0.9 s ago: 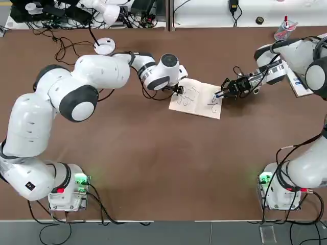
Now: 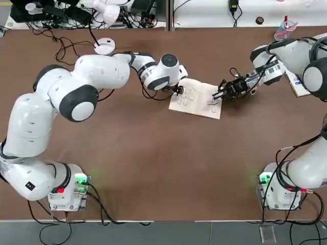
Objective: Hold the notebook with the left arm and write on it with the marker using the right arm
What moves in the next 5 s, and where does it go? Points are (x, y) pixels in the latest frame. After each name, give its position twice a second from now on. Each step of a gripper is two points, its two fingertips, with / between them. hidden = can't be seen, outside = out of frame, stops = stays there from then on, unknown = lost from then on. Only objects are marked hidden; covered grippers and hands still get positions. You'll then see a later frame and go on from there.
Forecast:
blue and white marker: (218, 95) (217, 97) (216, 97) (215, 97) (218, 94) (227, 85) (248, 85) (260, 81) (268, 80) stops
left gripper: (180, 93)/(182, 92) (180, 93)/(182, 92) (180, 93)/(182, 92) (180, 93)/(182, 92) (180, 93)/(182, 92) (180, 93)/(182, 92) (180, 93)/(182, 92) (180, 87)/(182, 85) (176, 73)/(179, 71) (166, 55)/(169, 53) (151, 39)/(155, 37)
right gripper: (213, 95)/(216, 98) (211, 96)/(214, 100) (209, 97)/(213, 100) (208, 97)/(212, 100) (212, 93)/(215, 96) (222, 84)/(226, 86) (245, 83)/(248, 84) (257, 80)/(261, 81) (265, 78)/(269, 79) stops

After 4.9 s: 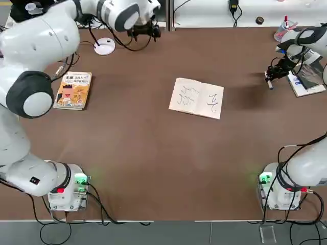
left gripper: (155, 40)/(158, 38) (138, 32)/(142, 30) (125, 24)/(129, 22) (113, 19)/(116, 17) (101, 17)/(104, 15) (89, 18)/(92, 16) (74, 20)/(77, 17) (60, 21)/(64, 18) (47, 21)/(51, 18) (41, 22)/(45, 19) (35, 23)/(42, 19)
right gripper: (266, 79)/(270, 80) (264, 77)/(273, 79) (263, 76)/(275, 79) (263, 75)/(276, 78) (265, 66)/(280, 67) (268, 51)/(286, 50) (271, 34)/(292, 33) (283, 22)/(307, 21) (301, 14)/(326, 13) (306, 13)/(326, 12) (303, 13)/(326, 13)

